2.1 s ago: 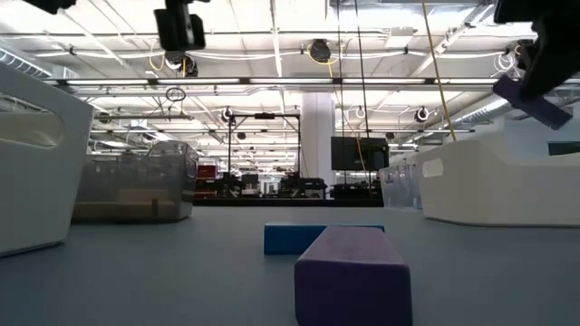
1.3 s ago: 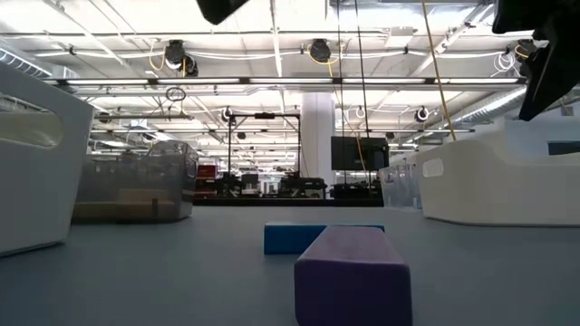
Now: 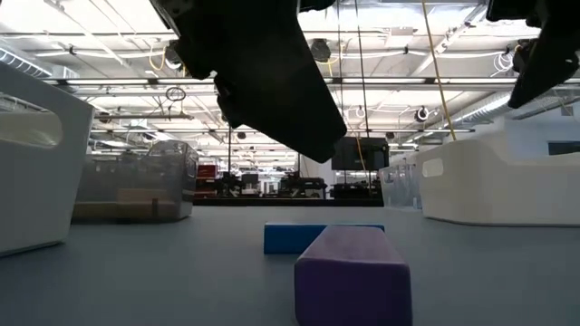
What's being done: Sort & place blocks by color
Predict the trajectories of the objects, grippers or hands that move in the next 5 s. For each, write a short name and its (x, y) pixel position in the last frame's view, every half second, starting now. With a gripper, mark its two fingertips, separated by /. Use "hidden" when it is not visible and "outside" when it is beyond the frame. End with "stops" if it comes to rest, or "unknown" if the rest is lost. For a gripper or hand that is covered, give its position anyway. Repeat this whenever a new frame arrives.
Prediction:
blue block: (324, 239) (324, 239) (324, 239) (323, 238) (331, 222) (350, 60) hidden hidden hidden (352, 51) (344, 58)
robot's left gripper: (332, 158)/(342, 140) (297, 184)/(305, 172) (298, 212)/(293, 216) (315, 245)/(317, 256) (320, 230)/(332, 229) (345, 72)/(360, 58) outside (332, 18)/(343, 8) (339, 65)/(349, 59) (351, 57)/(361, 51) (344, 64)/(355, 58)
robot's right gripper: (529, 78)/(517, 103) outside/(482, 45) outside outside outside outside outside outside outside/(388, 11) (360, 23)/(371, 54) (346, 34)/(358, 62)

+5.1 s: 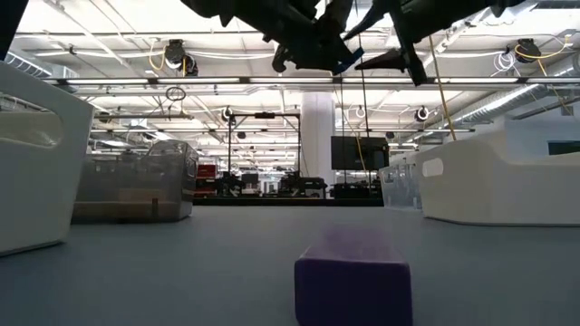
blue block: (343, 60) (339, 66) (393, 97) (437, 131) hidden hidden hidden hidden hidden hidden hidden
robot's left gripper: (342, 66)/(352, 61) (341, 70)/(351, 66) (332, 84)/(354, 71) (340, 97)/(362, 73) (373, 69)/(414, 4) (332, 90)/(398, 1) (326, 145)/(401, 62) (311, 128)/(389, 54) (309, 225)/(401, 181) (299, 265)/(379, 250) (397, 193)/(479, 156)
robot's right gripper: (344, 41)/(355, 67) (340, 63)/(342, 67) (372, 80)/(374, 82) (436, 126)/(440, 127) (446, 147)/(458, 146) (445, 138)/(458, 138) (433, 130)/(446, 133) (415, 117)/(429, 122) (412, 113)/(425, 119) (410, 111)/(423, 117) (408, 110)/(422, 116)

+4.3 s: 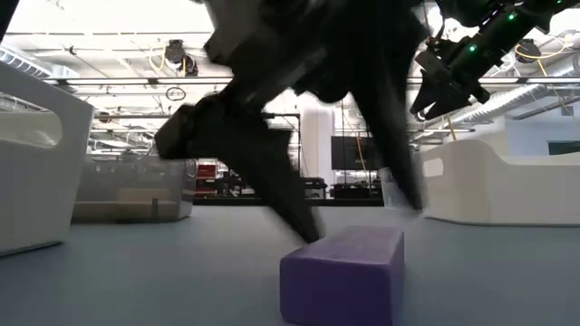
purple block: (344, 277) (350, 281) (356, 285) (381, 274) (398, 252) (397, 185) (390, 84) (359, 29) (353, 13) (351, 5) hidden
robot's left gripper: (322, 250)/(417, 215) (341, 251)/(396, 253) (415, 133)/(547, 20) (355, 217)/(445, 197) (354, 285)/outside (400, 254)/(415, 254) (389, 95)/(395, 92) (358, 37)/(363, 32) (358, 20)/(364, 13) (362, 12)/(367, 6) outside
robot's right gripper: (411, 113)/(425, 118) (408, 110)/(422, 116) (408, 109)/(421, 115) (407, 109)/(421, 115) (404, 105)/(418, 112) (404, 104)/(417, 111) (404, 104)/(417, 111) (394, 91)/(408, 100) (374, 43)/(380, 66) outside/(371, 27) outside

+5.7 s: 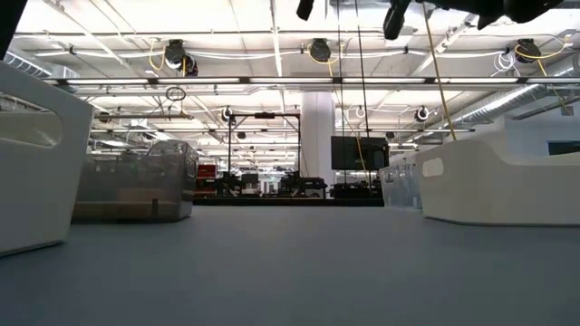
purple block: hidden hidden hidden (462, 40) (520, 90) hidden hidden hidden hidden hidden hidden
robot's left gripper: outside outside outside (312, 66)/(333, 44) (256, 91)/(276, 78) (218, 73)/(232, 61) (145, 32)/(157, 17) (151, 67)/(155, 45) (166, 113)/(167, 90) (153, 146)/(154, 126) (160, 127)/(155, 110)
robot's right gripper: outside outside outside (452, 48)/(452, 54) (490, 86)/(489, 95) (490, 77)/(487, 109) (449, 92)/(450, 110) (414, 62)/(415, 79) (410, 58)/(411, 76) (410, 57)/(411, 75) (420, 58)/(419, 79)

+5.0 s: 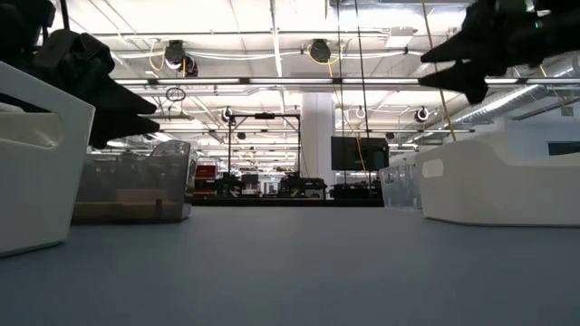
robot's left gripper: (160, 127)/(155, 110) (160, 127)/(155, 112) (160, 123)/(155, 107) (161, 78)/(160, 56) (142, 79)/(149, 62) (118, 81)/(129, 67) stops
robot's right gripper: (420, 58)/(419, 79) (449, 153)/(446, 163) (447, 91)/(440, 111) (437, 86)/(437, 104) (440, 107)/(450, 120) (464, 117)/(480, 126) stops

